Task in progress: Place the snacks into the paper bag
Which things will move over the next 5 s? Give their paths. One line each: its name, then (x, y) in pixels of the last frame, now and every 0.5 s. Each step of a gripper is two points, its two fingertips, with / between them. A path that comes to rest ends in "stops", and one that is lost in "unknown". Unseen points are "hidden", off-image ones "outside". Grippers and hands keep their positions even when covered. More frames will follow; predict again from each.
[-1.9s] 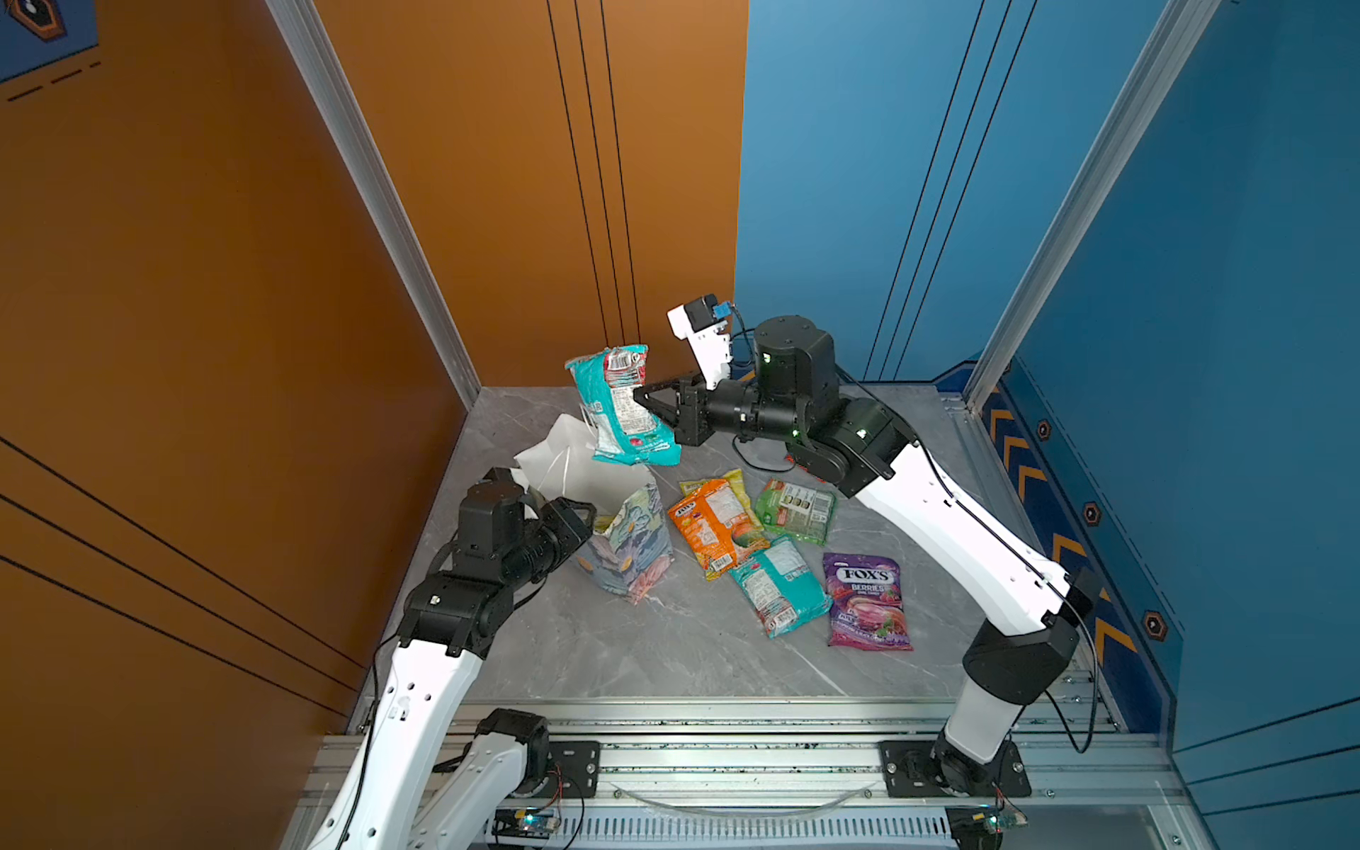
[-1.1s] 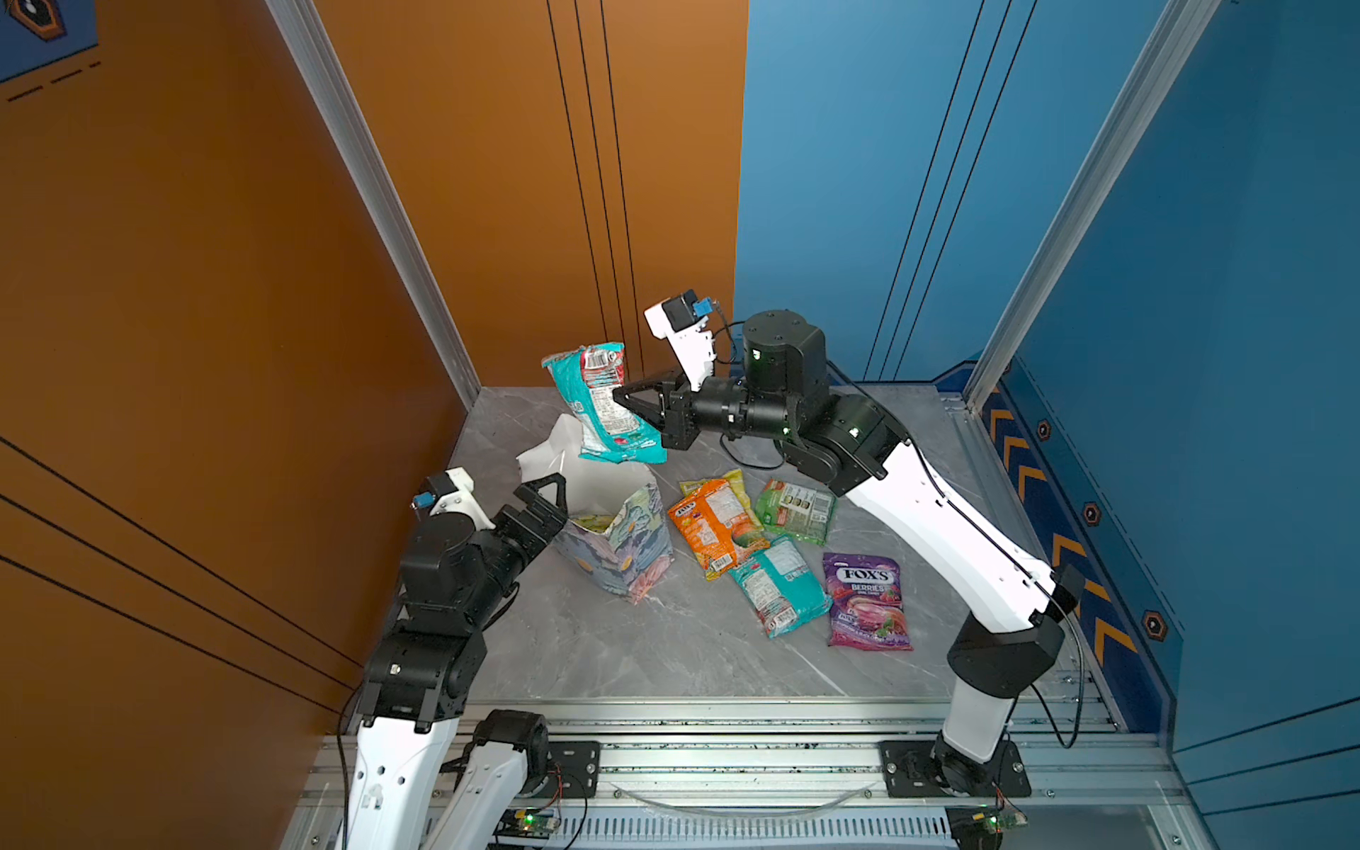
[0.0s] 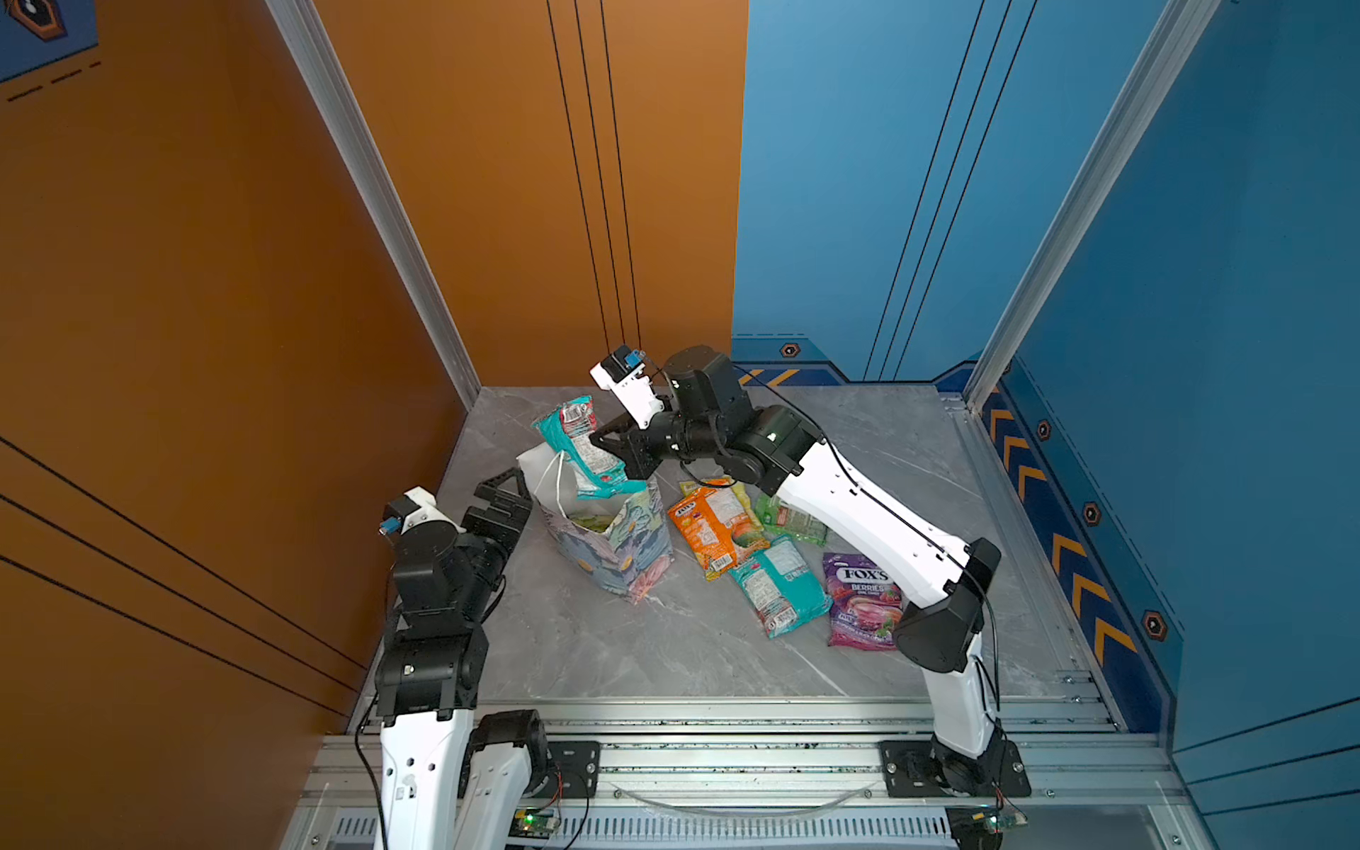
patterned paper bag: (601, 510) (601, 510) (595, 512) (595, 510) (596, 509) (597, 508) (604, 505) (620, 499) stops
teal snack packet with red print: (589, 448) (593, 470) (587, 509) (593, 515) (596, 513) (597, 512) (610, 508) (629, 503) stops
robot's left gripper: (500, 518)/(519, 471) (512, 513)/(527, 467) (512, 513)/(526, 468) (512, 518)/(526, 472) (518, 515)/(532, 470) (529, 519)/(545, 479) (545, 504)/(561, 466) (570, 473)/(588, 439) (579, 451)/(602, 420) (508, 484)/(549, 448) (550, 519)/(591, 495)
robot's right gripper: (593, 439)/(593, 438) (594, 460)/(594, 459) (582, 468)/(594, 456) (618, 410)/(636, 398) (626, 450)/(647, 439) (632, 467)/(642, 461) (647, 460)/(648, 460) (680, 474)/(681, 474) (668, 482)/(681, 482) (685, 449)/(713, 451) (737, 439)/(765, 445)

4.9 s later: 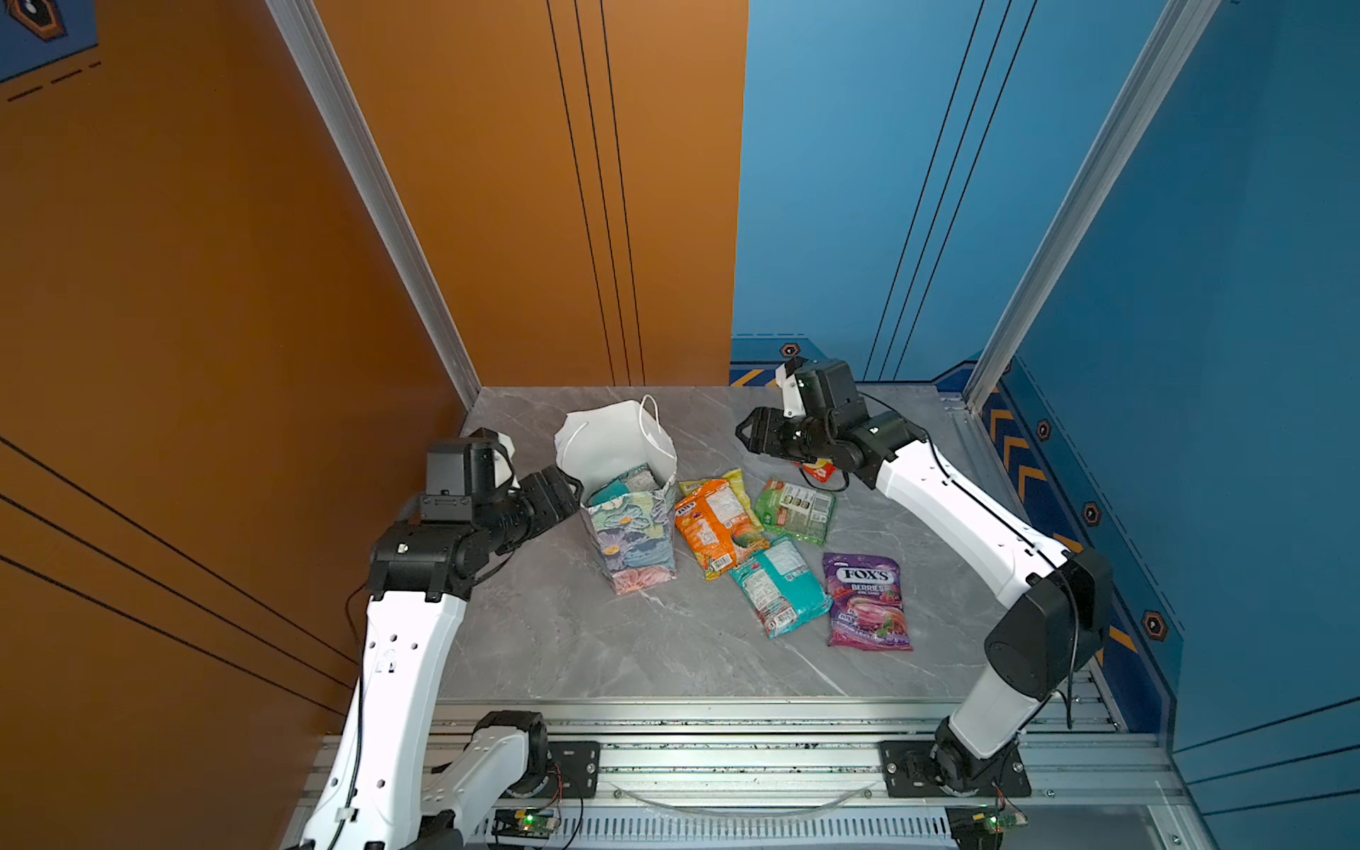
orange snack packet: (718, 525) (718, 525) (718, 525) (718, 525) (717, 526) (714, 527) (711, 505) (714, 452) (717, 398) (700, 340) (658, 321)
robot's left gripper: (539, 512)/(580, 486) (551, 519)/(591, 498) (564, 507)/(592, 493) (573, 498)/(584, 492) stops
robot's right gripper: (736, 432)/(765, 438) (728, 476)/(752, 479) (739, 504)/(760, 508) (741, 511)/(759, 516) (736, 519)/(751, 524) (737, 522)/(752, 527) (729, 531)/(730, 531) (727, 491)/(728, 491) (734, 444)/(735, 444) (712, 342)/(712, 343) (666, 337)/(667, 337)

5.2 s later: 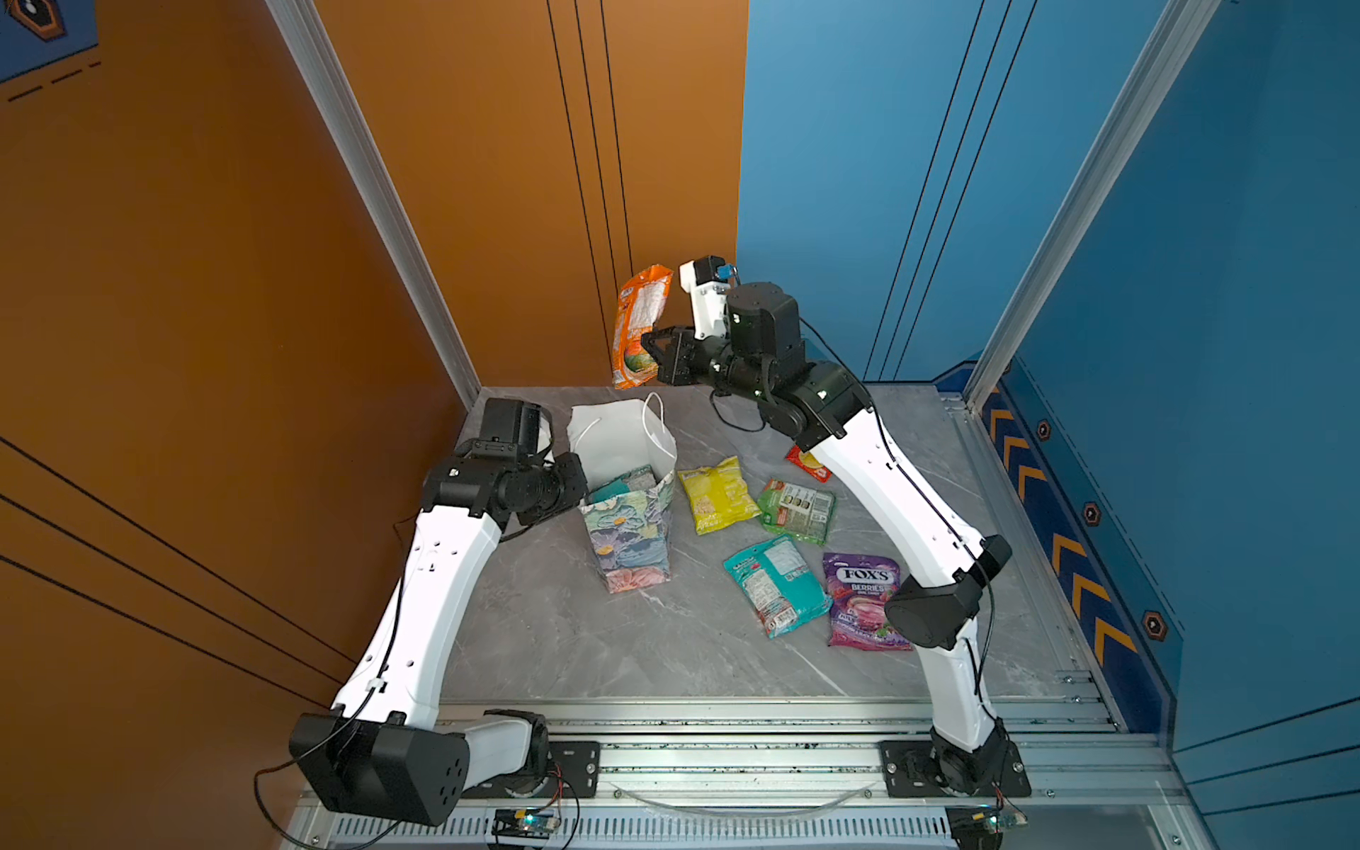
orange snack packet: (642, 325) (642, 347) (647, 383) (652, 415) (644, 430) (635, 467) (631, 490) stops
robot's right gripper: (644, 339)/(645, 339) (636, 357)/(637, 357) (649, 393)/(650, 392) (656, 426)/(658, 425) (655, 444)/(656, 444) (635, 457)/(648, 451) (632, 453)/(653, 445) (756, 489)/(784, 490) (778, 544)/(810, 550) (789, 559)/(822, 568) (777, 560)/(803, 573)

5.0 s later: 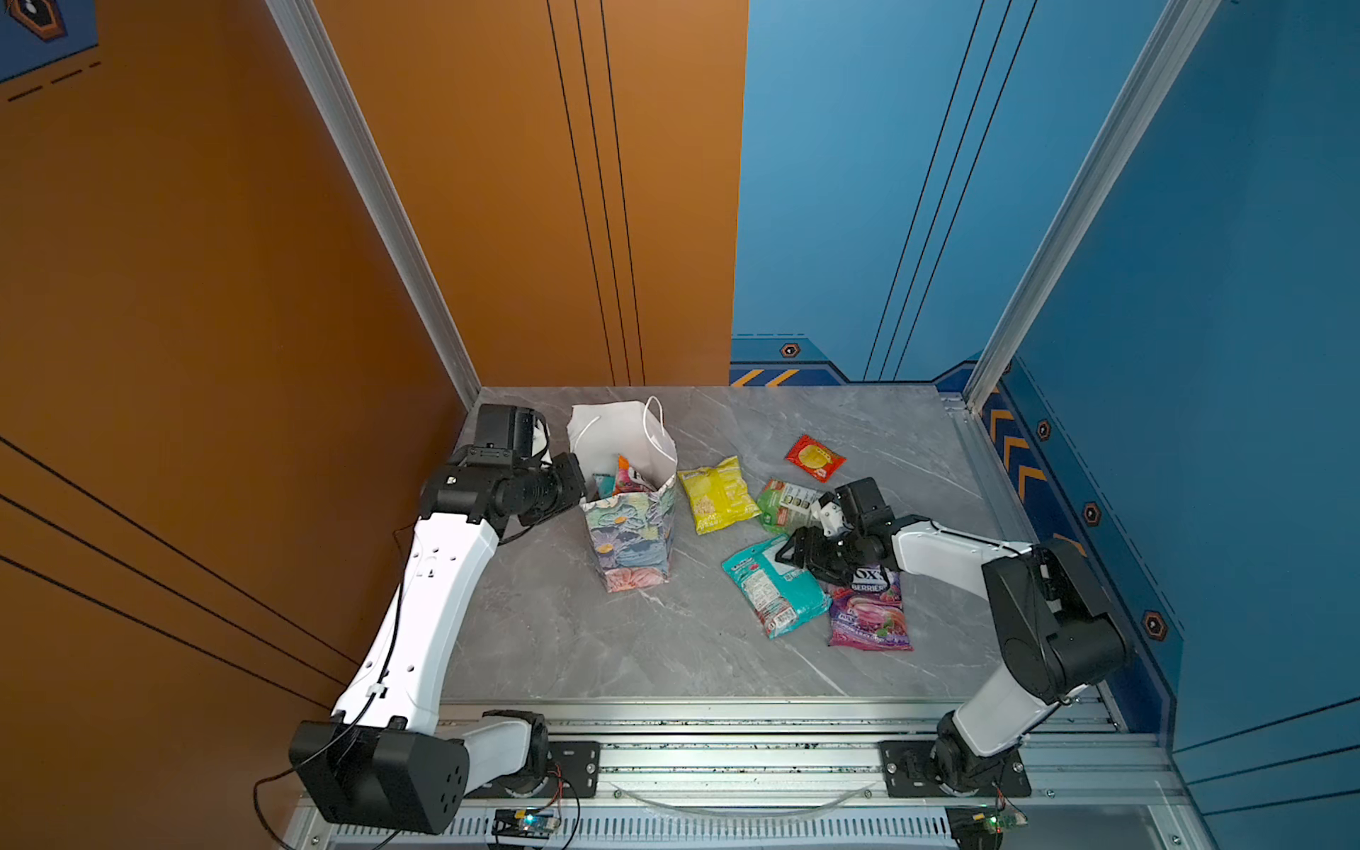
teal snack packet with white label: (778, 586) (774, 574) (780, 521) (758, 455) (721, 383) (667, 349) (630, 347) (607, 349) (614, 358) (635, 374) (641, 410)
robot's right gripper: (777, 560)/(803, 573) (784, 569)/(787, 571) (779, 503)/(780, 504) (766, 437)/(767, 437) (728, 365)/(729, 366) (672, 325)/(673, 325) (632, 333)/(633, 333) (611, 333)/(612, 333) (618, 343)/(619, 343) (646, 357)/(647, 357) (648, 397)/(649, 397)

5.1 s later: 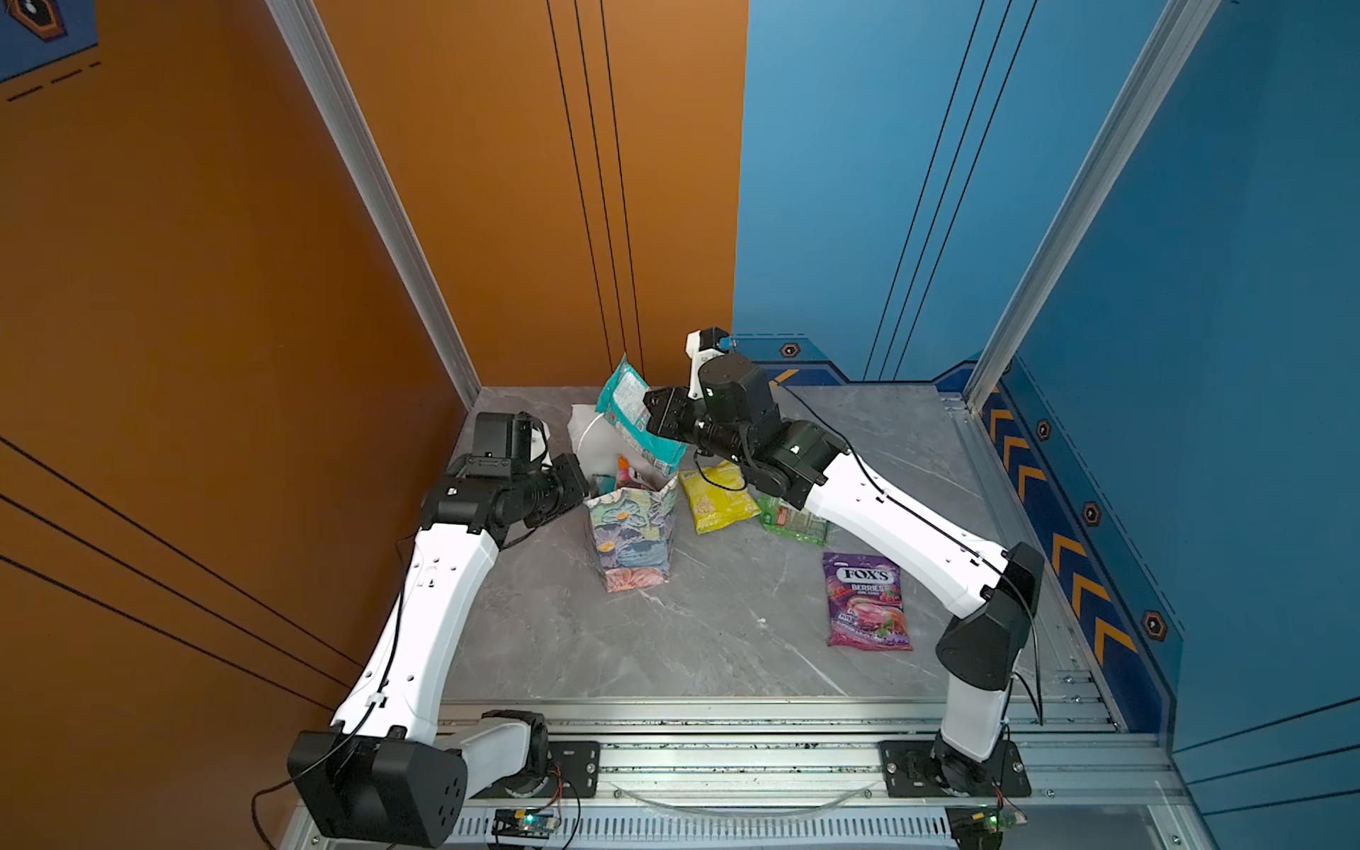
teal snack packet with white label: (642, 416) (635, 432) (627, 438) (606, 444) (611, 474) stops
yellow snack packet: (718, 495) (718, 495) (718, 495) (718, 495) (718, 495) (718, 495) (718, 495) (718, 495) (718, 495) (715, 491) (714, 454)
robot's right gripper: (646, 397)/(647, 397) (637, 410)/(638, 410) (633, 417)/(634, 418) (609, 423)/(610, 424) (616, 393)/(635, 406) (748, 395)/(768, 408) (755, 459)/(774, 469) (744, 479)/(763, 489) (738, 489)/(756, 498) (738, 491)/(742, 493) (738, 459)/(739, 459)

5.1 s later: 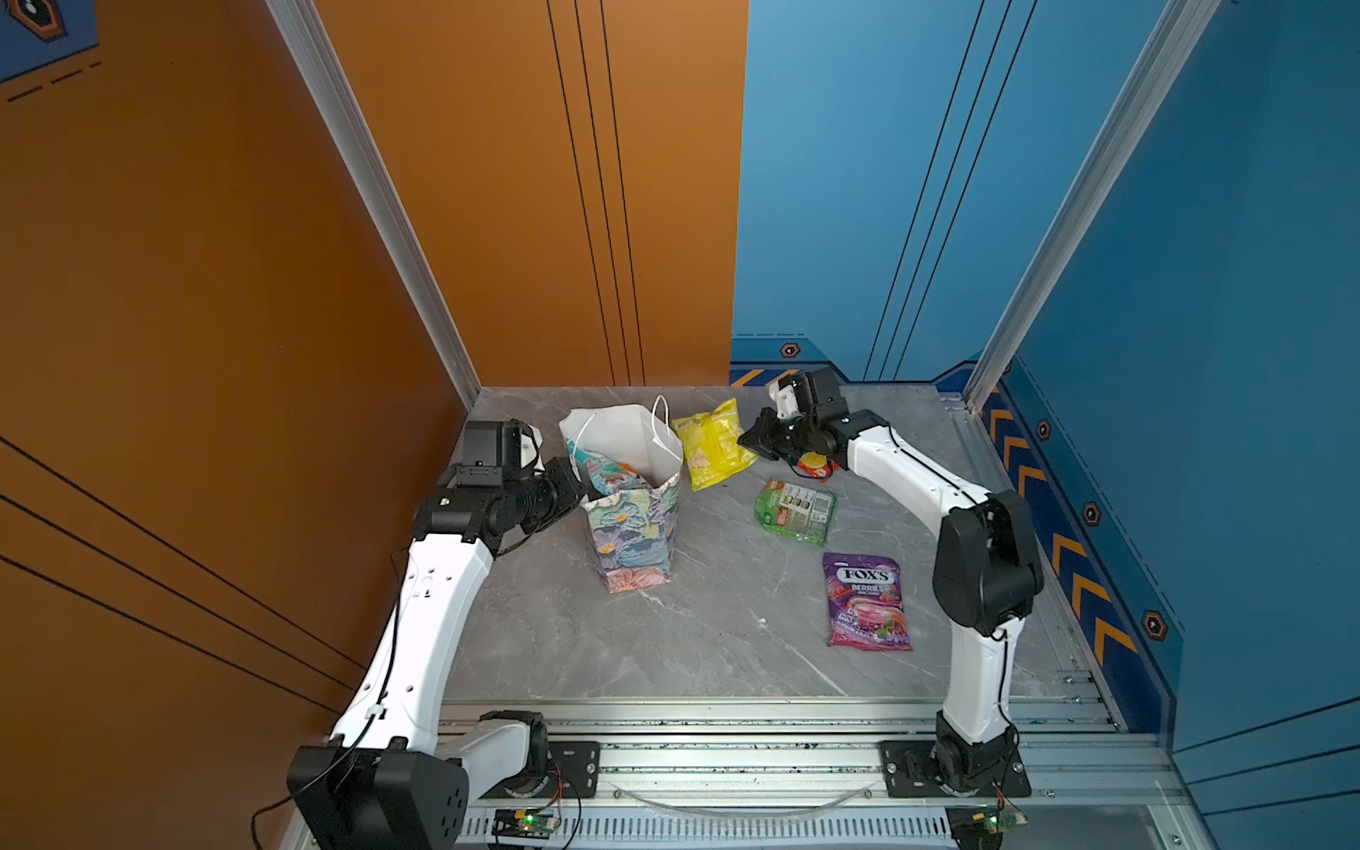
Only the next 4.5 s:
yellow snack packet: (714, 444) (722, 397) (697, 325) (623, 340) (629, 370) (631, 405) (640, 427) (650, 461) stops
robot's right gripper: (739, 442)/(739, 442) (753, 398)/(754, 399) (737, 332)/(738, 332) (666, 346)/(667, 346) (667, 373)/(668, 372) (664, 406)/(666, 406) (667, 423)/(668, 422) (663, 432)/(684, 426) (708, 394)/(733, 393) (829, 473)/(857, 484)

